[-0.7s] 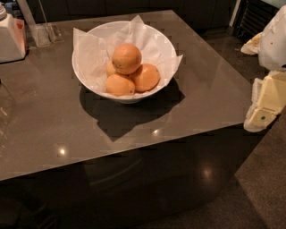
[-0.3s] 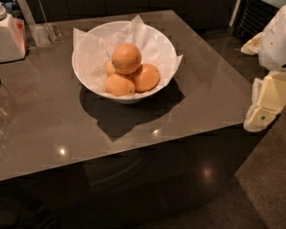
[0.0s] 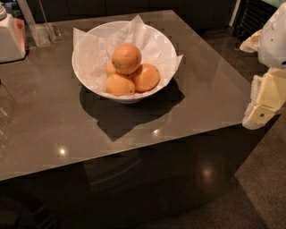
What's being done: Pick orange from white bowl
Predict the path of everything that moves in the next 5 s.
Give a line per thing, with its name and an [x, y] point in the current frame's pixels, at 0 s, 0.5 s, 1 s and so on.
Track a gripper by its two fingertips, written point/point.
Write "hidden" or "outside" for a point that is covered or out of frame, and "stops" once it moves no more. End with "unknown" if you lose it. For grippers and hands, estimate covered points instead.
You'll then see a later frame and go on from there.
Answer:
orange: [127, 59] [127, 59] [127, 59] [127, 59] [127, 59] [127, 59] [127, 59] [127, 59] [127, 59] [127, 57] [128, 53]
robot gripper: [249, 126]/[241, 48] [219, 102]/[208, 34] [197, 88]/[185, 25] [181, 81]/[169, 21] [170, 77]/[157, 21] [158, 76]/[145, 27] [146, 76]/[133, 32] [137, 75]/[125, 37] [131, 74]/[124, 42] [128, 73]/[123, 44] [129, 70]/[123, 40]

